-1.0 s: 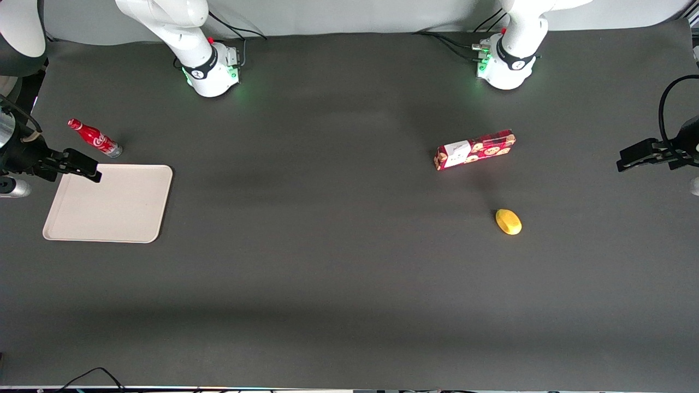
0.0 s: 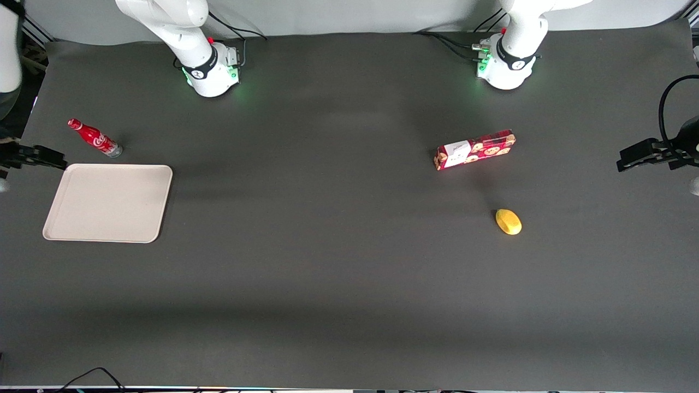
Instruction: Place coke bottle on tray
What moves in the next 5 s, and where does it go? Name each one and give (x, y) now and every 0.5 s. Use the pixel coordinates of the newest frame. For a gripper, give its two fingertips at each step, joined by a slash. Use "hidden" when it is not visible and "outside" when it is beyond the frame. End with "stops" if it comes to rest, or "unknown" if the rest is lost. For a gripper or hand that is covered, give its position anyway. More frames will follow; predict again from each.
red coke bottle: (97, 139) (97, 139) (97, 139) (97, 139) (97, 139) (97, 139) (91, 137) (73, 136) (21, 154) (14, 193) (35, 198)
gripper: (23, 165)/(64, 167) (17, 141)/(51, 143) (46, 126)/(75, 128) (60, 127)/(87, 127) (65, 127)/(92, 127) (75, 129)/(89, 129) (79, 130)/(88, 130) (47, 123)/(58, 123) outside outside (5, 191)/(16, 192)

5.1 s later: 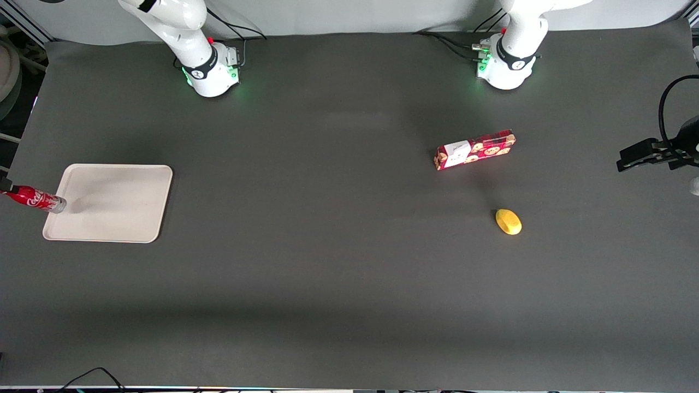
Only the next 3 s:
gripper: (7, 191)/(18, 191) (20, 194)/(30, 194) (16, 197)/(36, 197) outside/(19, 206) (9, 190)/(49, 190) (32, 154)/(75, 153) (34, 153)/(76, 154)

